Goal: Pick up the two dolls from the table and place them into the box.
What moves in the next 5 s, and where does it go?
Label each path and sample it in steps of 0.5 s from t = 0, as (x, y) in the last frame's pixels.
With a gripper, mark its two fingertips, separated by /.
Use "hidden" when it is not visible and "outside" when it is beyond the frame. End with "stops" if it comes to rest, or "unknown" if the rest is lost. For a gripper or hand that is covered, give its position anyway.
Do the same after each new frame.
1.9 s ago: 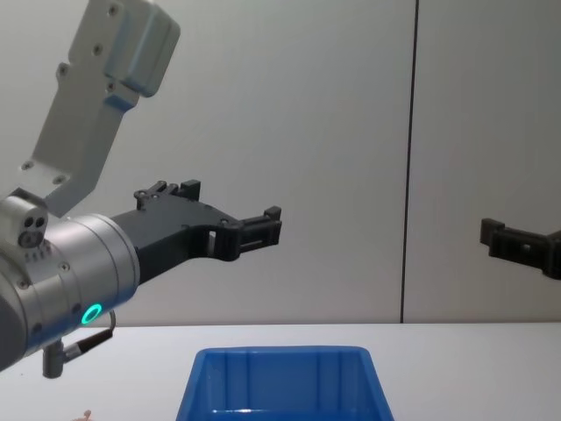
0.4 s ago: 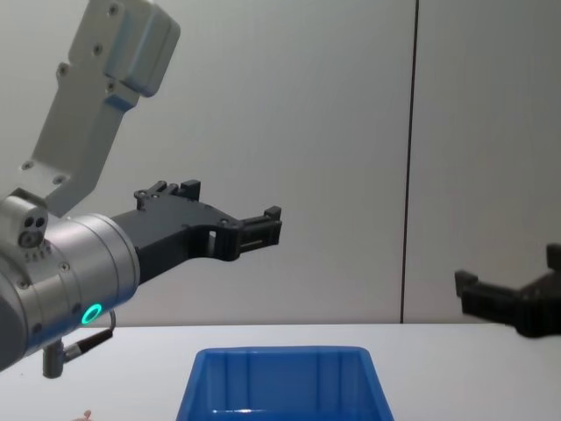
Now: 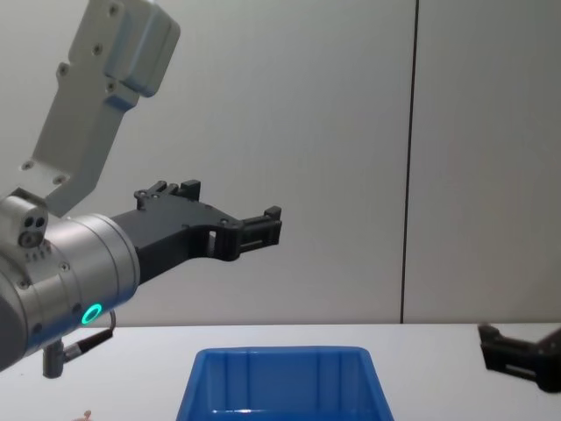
blue toy figure: hidden hidden hidden hidden hidden hidden hidden (537, 368) (438, 307) hidden hidden
right gripper: (486, 332)/(559, 305) (514, 385)/(559, 358) (518, 411)/(559, 385) outside outside outside outside (515, 373)/(554, 363) (417, 312)/(452, 303) (318, 314)/(370, 296) (268, 325)/(342, 297)

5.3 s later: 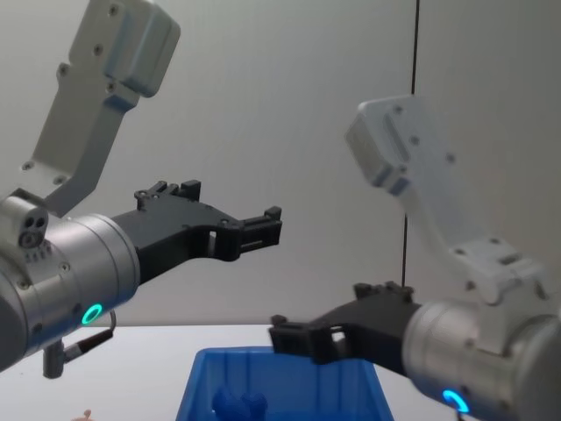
blue toy figure: (238, 407) hidden hidden hidden hidden hidden hidden hidden (252, 419) hidden hidden
brown toy animal: hidden hidden hidden hidden hidden (480, 419) (458, 371) (381, 379) hidden hidden hidden
left gripper: (192, 188)/(274, 214) (192, 188)/(274, 214) (192, 188)/(274, 214) (192, 188)/(274, 214) (192, 188)/(274, 214) (192, 188)/(274, 214) (192, 188)/(274, 214) (192, 188)/(274, 214) (192, 188)/(274, 214) (192, 188)/(274, 214) (166, 197)/(250, 224)
right gripper: (278, 323)/(362, 290) (381, 355)/(439, 324) (484, 388)/(515, 357) (546, 407)/(559, 377) outside (475, 419)/(515, 419) (447, 377)/(491, 366) (362, 328)/(414, 311) (306, 328)/(382, 302) (328, 341)/(417, 311) (370, 345)/(460, 316)

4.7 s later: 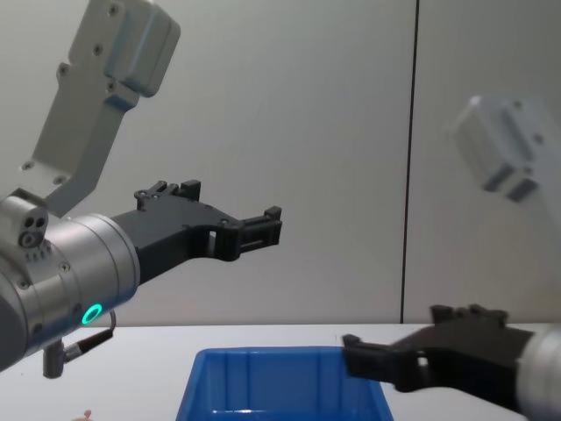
pink toy pig: (83, 418) (83, 418) (83, 418) (83, 418) (83, 418) (83, 418) (83, 418) (83, 418) (94, 418) (108, 387) (159, 306)
left gripper: (192, 188)/(274, 214) (149, 203)/(233, 231) (106, 219)/(192, 247) (40, 270)/(129, 299) (24, 332)/(112, 356) outside outside outside outside (88, 372)/(121, 384) (134, 310)/(167, 324)
right gripper: (350, 342)/(439, 313) (383, 348)/(473, 318) (417, 353)/(508, 322) (426, 354)/(517, 323) stops

